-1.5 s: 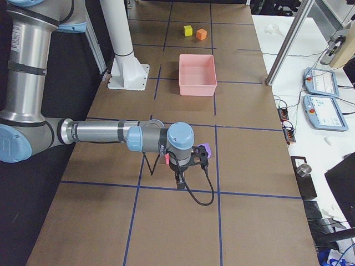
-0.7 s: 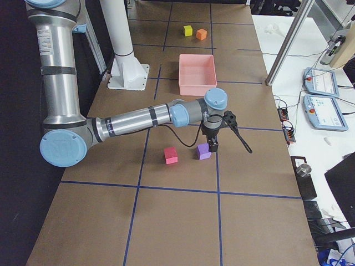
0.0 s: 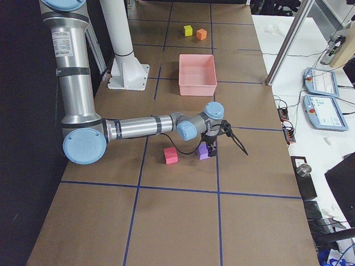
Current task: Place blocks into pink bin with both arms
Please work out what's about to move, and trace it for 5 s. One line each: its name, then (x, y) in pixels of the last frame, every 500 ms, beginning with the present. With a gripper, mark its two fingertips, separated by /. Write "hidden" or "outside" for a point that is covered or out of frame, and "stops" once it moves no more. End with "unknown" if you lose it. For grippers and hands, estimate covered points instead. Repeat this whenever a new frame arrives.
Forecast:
purple block: (204, 151) (203, 150) (203, 149) (203, 122) (202, 94) (202, 66) (200, 66) (198, 70) (196, 74) stops
robot's left gripper: outside outside outside outside outside outside outside/(199, 2) (208, 12)/(202, 16) (208, 22)/(202, 26) (204, 29)/(199, 32) (203, 32)/(197, 35)
robot's right gripper: (203, 142)/(209, 155) (198, 146)/(204, 159) (200, 144)/(205, 152) (208, 116)/(210, 124) (207, 79)/(207, 86) (199, 60)/(196, 66) (198, 58)/(196, 67) (202, 66)/(202, 76) (202, 70)/(203, 80) stops

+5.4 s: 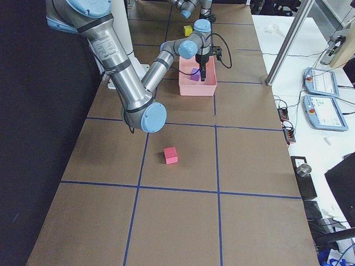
red block: (171, 155) (171, 155) (171, 155) (171, 155) (171, 155) (171, 156) (171, 157) (174, 152) (183, 128) (193, 104) (193, 84)
orange block: hidden hidden (213, 38) (208, 51) (202, 67) stops
robot's left gripper: (203, 34)/(199, 36) (210, 31)/(207, 34) (215, 31)/(215, 33) (208, 44)/(208, 48) (206, 44)/(206, 50) (206, 44)/(205, 50) (206, 44)/(205, 50) (206, 44)/(205, 50) (205, 44)/(204, 49) (205, 36)/(201, 41) (205, 25)/(199, 29)
robot's right gripper: (202, 70)/(203, 81) (205, 75)/(207, 85) (200, 93)/(205, 105) (189, 113)/(195, 125) (181, 130)/(186, 144) (175, 138)/(179, 151) (170, 147)/(174, 160) (170, 152)/(173, 161) (178, 134)/(180, 143) (192, 102)/(193, 110) (194, 74)/(193, 81)

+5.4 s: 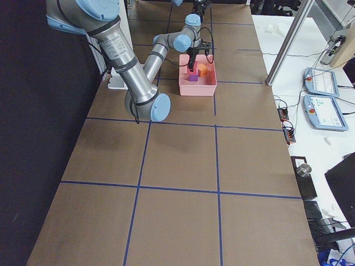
red block: (192, 68) (190, 74) (187, 79) stops
robot's left gripper: (200, 22)/(193, 25) (192, 19)/(187, 23) (187, 18)/(188, 23) (186, 20)/(188, 25) (187, 24)/(189, 29) (185, 27)/(186, 33) (185, 29)/(186, 34) (187, 31)/(188, 35) (196, 32)/(196, 35) (204, 36)/(205, 39) (193, 51)/(194, 55)
robot's right gripper: (193, 63)/(191, 71) (192, 61)/(190, 70) (191, 62)/(188, 72) (190, 64)/(188, 73) (190, 65)/(188, 74) (190, 66)/(188, 75) (189, 66)/(188, 75) (190, 66)/(189, 75) (195, 68)/(195, 79) (205, 81)/(207, 92) (207, 107)/(213, 121)

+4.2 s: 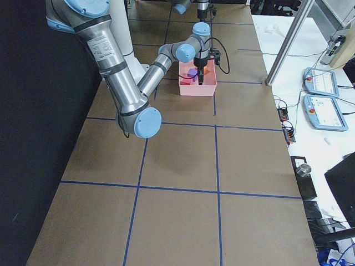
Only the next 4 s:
robot's left gripper: (201, 34)/(201, 36) (200, 43)/(201, 46) (191, 52)/(191, 57) (193, 39)/(191, 45) (204, 17)/(201, 23) outside/(199, 1) outside outside outside
robot's right gripper: (200, 73)/(200, 84) (208, 92)/(211, 105) (202, 119)/(208, 134) (184, 136)/(190, 153) (170, 161)/(175, 180) (171, 166)/(174, 186) (175, 164)/(178, 184) stops

